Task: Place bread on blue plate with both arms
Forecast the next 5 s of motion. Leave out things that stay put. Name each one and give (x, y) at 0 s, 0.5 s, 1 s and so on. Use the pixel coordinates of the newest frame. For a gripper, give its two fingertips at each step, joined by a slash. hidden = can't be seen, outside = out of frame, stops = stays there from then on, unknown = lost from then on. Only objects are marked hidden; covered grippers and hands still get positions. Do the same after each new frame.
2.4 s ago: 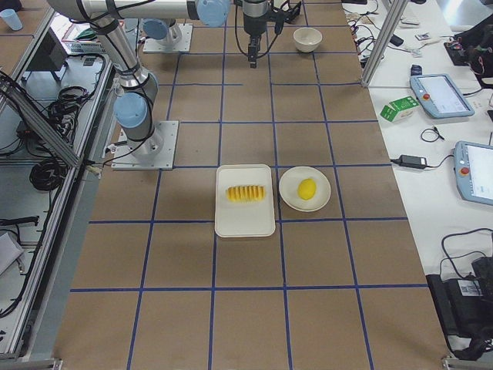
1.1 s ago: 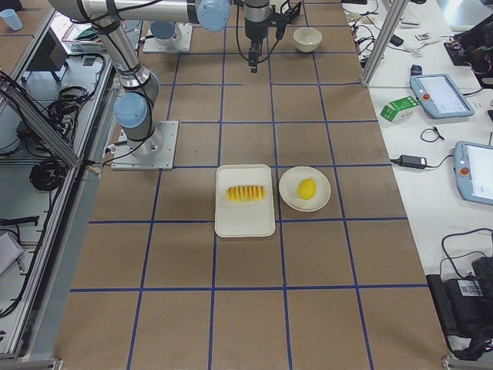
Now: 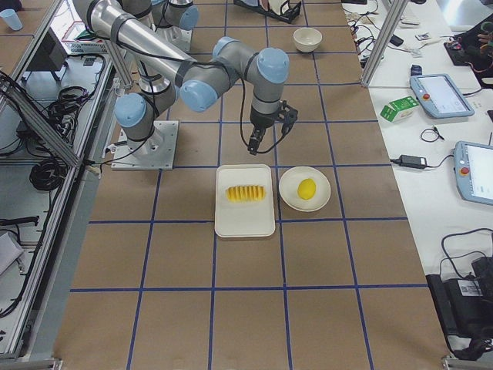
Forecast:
ridged yellow bread: (246, 193) (246, 193) (246, 193) (246, 193) (246, 193) (246, 193) (246, 193) (246, 193) (247, 190) (249, 186) (252, 181)
right gripper: (253, 154)/(253, 150) (251, 173)/(253, 168) (255, 184)/(256, 180) (255, 190)/(256, 184) (253, 193)/(255, 187) (252, 197)/(253, 190) (250, 200)/(252, 192) (249, 203)/(251, 193) (251, 198)/(253, 189) (253, 191)/(255, 184) (256, 184)/(257, 178)

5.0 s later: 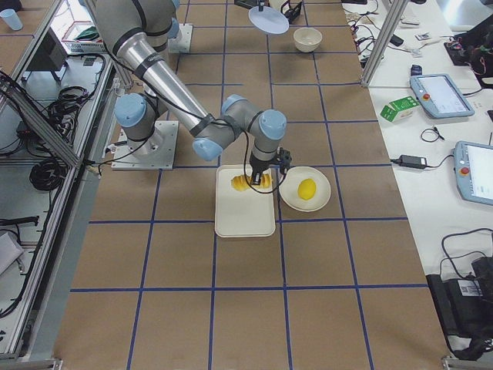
ridged yellow bread: (251, 182) (265, 154) (267, 126) (268, 98) (268, 85) (269, 80) (269, 75) (269, 78) stops
blue plate: (269, 20) (276, 52) (274, 67) (272, 80) (271, 84) stops
right gripper: (255, 185)/(257, 180) (270, 156)/(270, 151) (271, 128)/(272, 123) (272, 100)/(273, 95) (272, 87)/(272, 83) (272, 81)/(272, 77) (272, 77)/(272, 73) (271, 80)/(271, 76) (269, 83)/(270, 78) (269, 85)/(271, 77) (272, 82)/(274, 75)
left gripper: (261, 11)/(260, 8) (267, 42)/(267, 38) (267, 58)/(266, 54) (266, 71)/(265, 67) (266, 69)/(265, 65) (266, 59)/(266, 55) (267, 52)/(266, 47) outside outside outside outside

